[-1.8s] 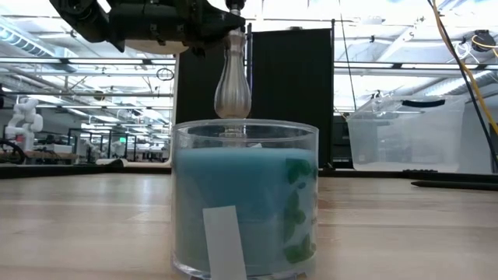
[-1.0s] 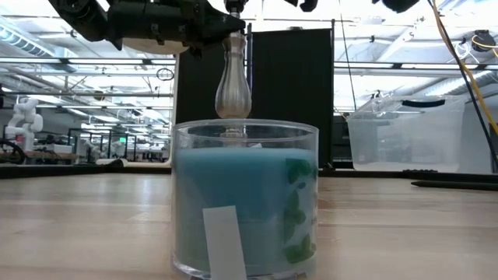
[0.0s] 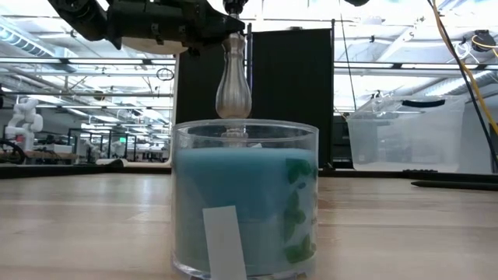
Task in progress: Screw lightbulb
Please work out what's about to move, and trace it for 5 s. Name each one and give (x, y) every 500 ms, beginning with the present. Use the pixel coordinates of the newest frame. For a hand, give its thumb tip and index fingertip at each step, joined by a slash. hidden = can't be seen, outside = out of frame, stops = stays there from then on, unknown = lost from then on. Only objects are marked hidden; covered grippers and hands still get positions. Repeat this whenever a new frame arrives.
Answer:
right robot hand: outside outside outside (266, 9)/(253, 0) (262, 13)/(253, 0) (282, 0)/(299, 6) outside outside outside outside outside

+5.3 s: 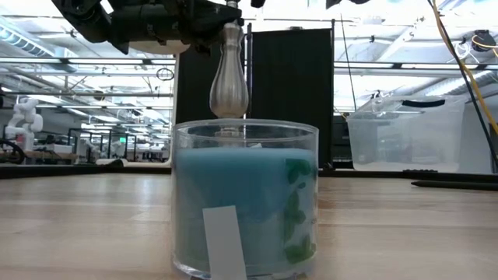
left robot hand: (239, 12)/(237, 22) (239, 12)/(237, 21) (238, 11)/(237, 20) (240, 13)/(238, 22) (241, 15)/(238, 23) (242, 17)/(238, 25) (242, 20)/(237, 27) (243, 21)/(237, 27) (242, 22)/(237, 28) (241, 24)/(236, 29) (240, 18)/(237, 25)
right robot hand: (256, 4)/(249, 0) outside outside (258, 0)/(268, 0) (264, 16)/(260, 5) (275, 12)/(263, 3) (287, 5)/(270, 1) outside outside outside (264, 4)/(253, 0)

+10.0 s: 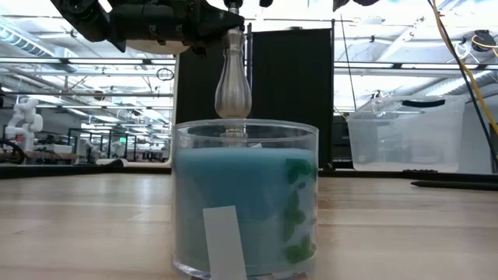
right robot hand: (265, 4)/(253, 0) (259, 8)/(251, 0) (257, 9)/(251, 0) (261, 5)/(253, 0) (258, 2)/(268, 0) (273, 3)/(268, 0) (286, 3)/(268, 0) outside outside (265, 5)/(253, 0) (258, 3)/(251, 0)

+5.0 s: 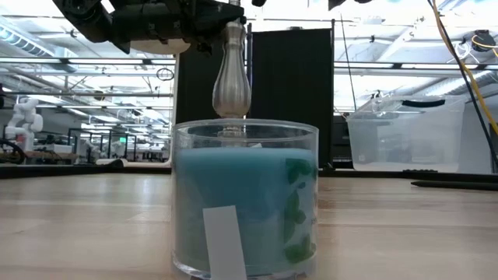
right robot hand: (258, 3)/(251, 0) outside outside (283, 1)/(268, 0) outside outside outside outside outside (259, 1)/(251, 0) outside

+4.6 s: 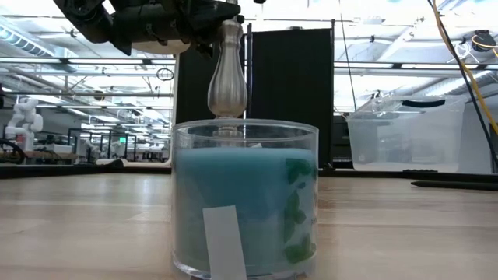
left robot hand: (237, 9)/(237, 19) (237, 8)/(237, 18) (236, 7)/(237, 17) (238, 10)/(238, 19) (241, 15)/(238, 23) (241, 19)/(237, 25) (241, 19)/(237, 26) (241, 18)/(237, 25) (240, 13)/(238, 22) (239, 9)/(239, 19) (236, 4)/(237, 13)

